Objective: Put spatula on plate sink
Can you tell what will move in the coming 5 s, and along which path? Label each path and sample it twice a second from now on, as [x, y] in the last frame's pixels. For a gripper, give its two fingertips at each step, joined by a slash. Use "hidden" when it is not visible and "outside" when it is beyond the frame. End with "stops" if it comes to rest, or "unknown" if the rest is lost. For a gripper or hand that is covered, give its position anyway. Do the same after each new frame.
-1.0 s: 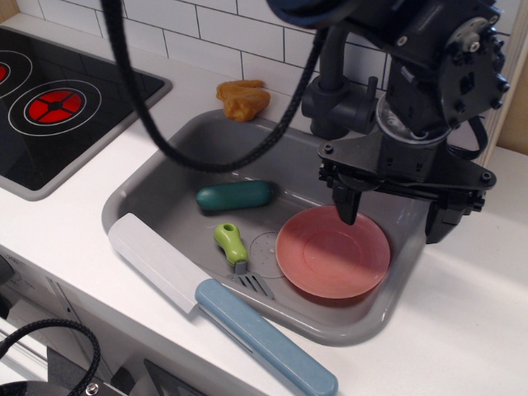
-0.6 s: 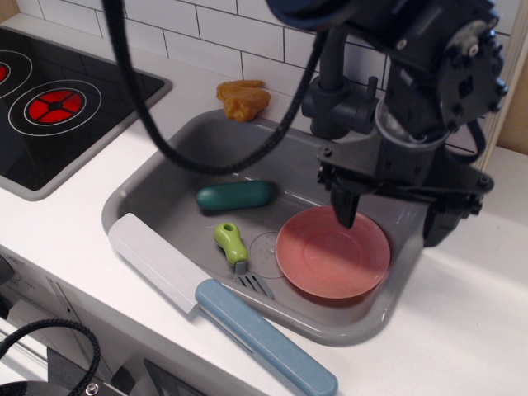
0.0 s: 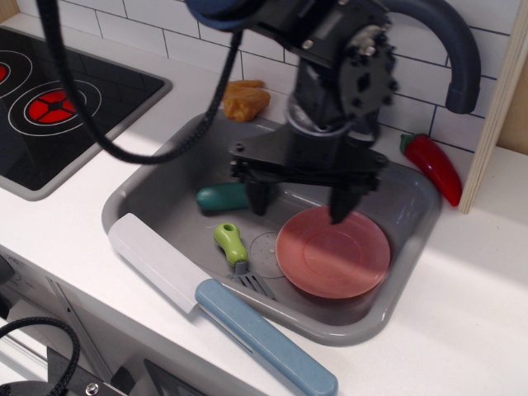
green-handled spatula: [242, 265] [242, 265] [242, 265] [242, 265] [242, 265] [239, 254] [271, 232] [330, 233] [328, 251] [331, 256] [331, 256]
black robot gripper: [260, 215]/[337, 223] [210, 221]/[282, 229] [192, 233]/[260, 239] [188, 255]/[253, 259] [208, 259]/[256, 261] [223, 257]/[252, 258] [252, 233]/[285, 230] [310, 231]/[343, 226] [306, 236]/[339, 231] [298, 238]/[362, 229] [305, 207]/[376, 196]

